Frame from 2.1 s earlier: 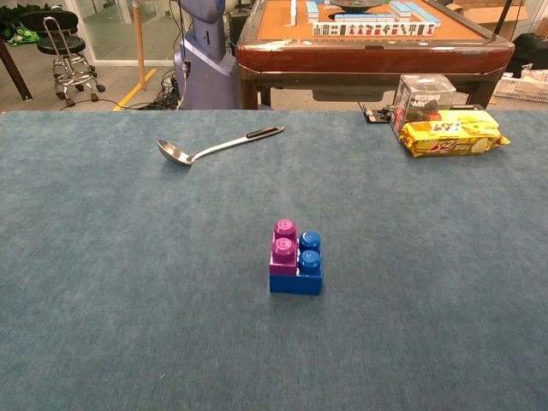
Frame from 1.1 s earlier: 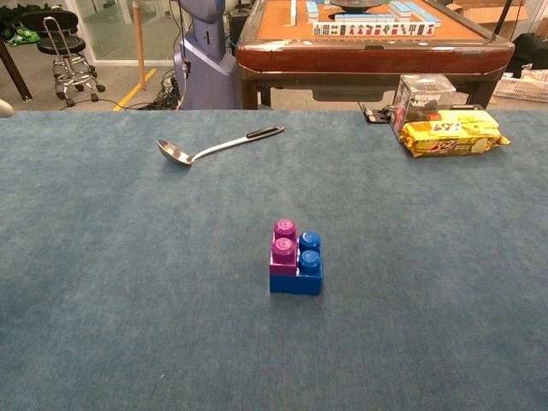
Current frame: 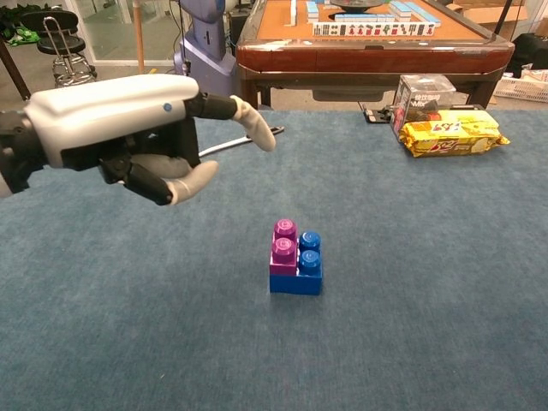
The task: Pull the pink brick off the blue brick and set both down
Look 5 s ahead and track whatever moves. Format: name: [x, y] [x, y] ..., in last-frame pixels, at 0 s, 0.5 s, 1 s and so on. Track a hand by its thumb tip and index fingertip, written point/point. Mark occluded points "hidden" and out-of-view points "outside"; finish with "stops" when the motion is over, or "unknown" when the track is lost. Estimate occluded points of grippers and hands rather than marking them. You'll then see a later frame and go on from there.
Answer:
pink toy brick: [284, 248] [284, 248] [284, 248] [282, 248] [273, 246] [241, 255] [227, 265] stops
blue toy brick: [296, 265] [296, 265] [296, 265] [295, 264] [291, 260] [267, 255] [250, 255] stops
left robot hand: [215, 164]/[271, 148] [291, 198]/[338, 184] [288, 243]/[326, 232] [275, 251]/[310, 242] [259, 250]/[288, 248] [213, 235]/[241, 231] [167, 206]/[201, 195] [111, 176]/[148, 153] [60, 173]/[96, 144] [43, 183]/[80, 153] [44, 191]/[81, 161]
right robot hand: outside outside outside outside outside outside outside [485, 174]/[456, 115] [374, 204]/[345, 149] [321, 235]/[296, 182] [301, 253]/[280, 199]

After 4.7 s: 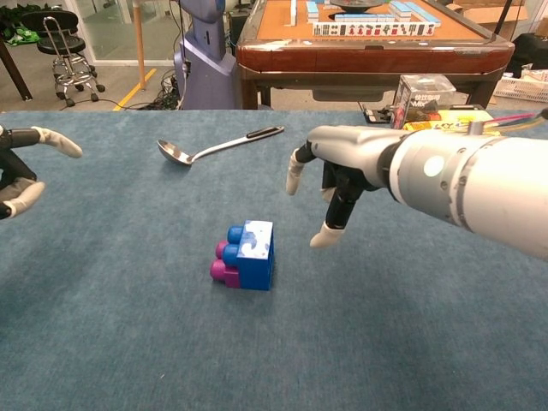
pink toy brick: [227, 265] [227, 265] [227, 265] [227, 265] [230, 263] [232, 262] [232, 262] [233, 263] [229, 256] [239, 210] [252, 155]
blue toy brick: [250, 255] [250, 255] [250, 255] [250, 255] [252, 250] [253, 246] [253, 246] [255, 247] [252, 241] [265, 198] [281, 144]
left robot hand: [42, 185]/[80, 155] [45, 195]/[83, 164] [44, 200]/[82, 170] [45, 202]/[83, 172] [47, 206]/[85, 176] [49, 209]/[87, 179] [50, 210]/[88, 180] [51, 213]/[89, 183] [53, 211]/[91, 181] [72, 206]/[102, 150] [111, 170]/[132, 103]
right robot hand: [313, 244]/[290, 192] [293, 259]/[274, 204] [272, 268]/[251, 202] [260, 271]/[240, 203] [263, 263]/[244, 197] [264, 257]/[245, 193] [264, 264]/[244, 206] [263, 265]/[246, 214] [258, 258]/[246, 209] [271, 214]/[262, 165] [289, 160]/[278, 109]

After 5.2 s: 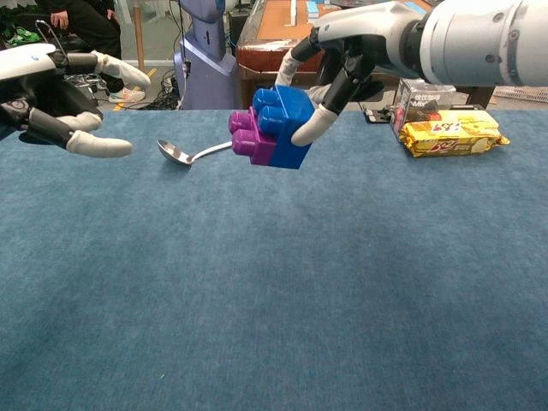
pink toy brick: [254, 137] [258, 106] [250, 91] [234, 88] [221, 86] [213, 88] [204, 85] [199, 81] stops
blue toy brick: [284, 126] [292, 97] [285, 88] [270, 84] [258, 83] [249, 86] [240, 84] [235, 83] stops
left robot hand: [129, 148]/[147, 84] [146, 122]/[160, 68] [163, 111]/[174, 59] [184, 107]/[187, 48] [199, 106]/[191, 40] [202, 101]/[187, 38] [207, 101]/[193, 38] [211, 104]/[199, 43] [213, 104]/[205, 55] [214, 102]/[204, 58] [216, 101]/[206, 56]
right robot hand: [295, 141]/[281, 89] [302, 114]/[287, 59] [293, 103]/[283, 50] [278, 99]/[270, 47] [264, 97]/[259, 45] [254, 101]/[253, 50] [244, 98]/[245, 49] [240, 98]/[241, 47] stops

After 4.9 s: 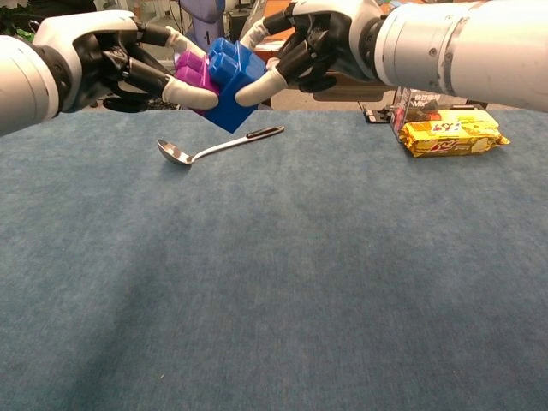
pink toy brick: [197, 82] [199, 80] [197, 84] [196, 84] [193, 99] [201, 156] [210, 226] [190, 205] [184, 196] stops
blue toy brick: [234, 84] [236, 82] [241, 85] [246, 86] [260, 100] [295, 136] [319, 166] [329, 196] [332, 224] stops
left robot hand: [216, 101]/[205, 57] [218, 98]/[207, 55] [215, 101]/[203, 57] [214, 101]/[202, 57] [209, 119]/[199, 74] [212, 183]/[212, 132] [205, 239]/[220, 171] [178, 240]/[192, 156] [137, 222]/[146, 133] [74, 182]/[73, 92] outside
right robot hand: [239, 98]/[240, 47] [242, 98]/[243, 47] [245, 98]/[246, 48] [252, 99]/[253, 50] [270, 113]/[267, 65] [308, 149]/[297, 101] [331, 178]/[317, 135] [342, 209]/[324, 166] [366, 213]/[334, 158] [429, 172]/[386, 90] outside

